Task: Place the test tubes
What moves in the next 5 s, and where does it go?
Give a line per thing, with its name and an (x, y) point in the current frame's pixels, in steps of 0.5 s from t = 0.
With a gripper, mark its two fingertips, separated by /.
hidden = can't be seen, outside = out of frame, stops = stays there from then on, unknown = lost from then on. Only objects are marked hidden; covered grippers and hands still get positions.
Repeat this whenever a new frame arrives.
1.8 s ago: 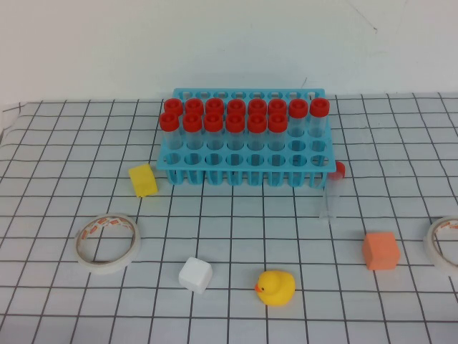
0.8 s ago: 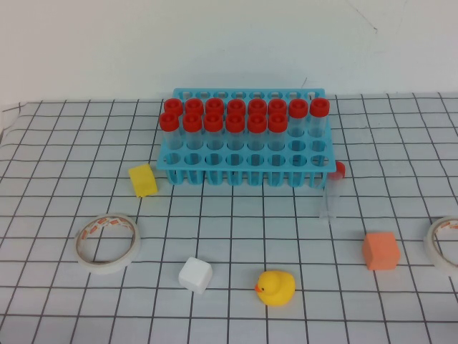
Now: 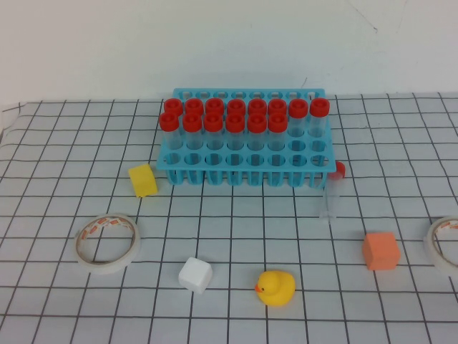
clear test tube with red cap: (332, 190) (332, 190) (332, 190) (332, 190) (332, 190) (332, 190) (336, 190) (344, 188) (314, 173) (258, 149) (201, 125)
right gripper: outside outside outside (394, 191)/(415, 188) (363, 194)/(387, 189) (332, 197)/(360, 191) (323, 206)/(347, 199) (338, 207)/(353, 199) (313, 195)/(328, 184) (258, 179)/(278, 162) (204, 163)/(227, 140)

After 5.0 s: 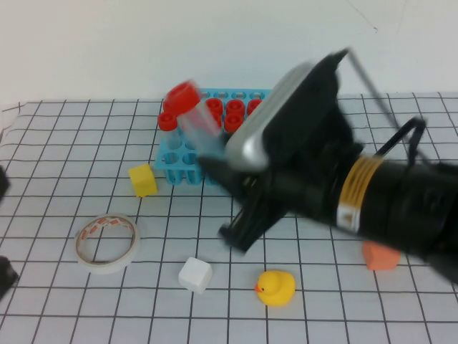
clear test tube with red cap: (198, 123) (132, 151) (83, 200) (79, 195) (156, 163) (234, 130) (262, 122) (278, 120) (290, 120) (291, 124) (292, 128)
left gripper: (0, 159)/(4, 174) (36, 152)/(74, 170) (35, 148)/(93, 168) (46, 148)/(85, 161) (132, 119)/(168, 136) (218, 90)/(250, 112) (252, 84)/(281, 104) (272, 84)/(298, 100) (288, 85)/(311, 99) (290, 89)/(310, 104) (291, 92)/(311, 108)
right gripper: (200, 162)/(224, 138) (132, 191)/(157, 157) (86, 236)/(106, 196) (85, 234)/(104, 193) outside outside outside outside outside outside outside

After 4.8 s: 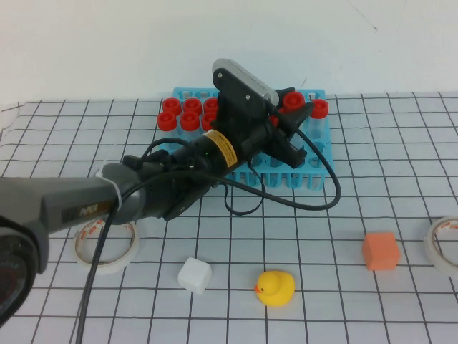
clear test tube with red cap: (293, 125) (292, 131) (293, 134) (295, 139) (296, 144) stops
left gripper: (291, 90)/(311, 105) (290, 96)/(310, 111) (290, 99)/(309, 114) (284, 62)/(302, 74) (279, 28)/(295, 37) outside (124, 161)/(134, 168) (122, 175)/(132, 183) (36, 160)/(46, 168) outside outside

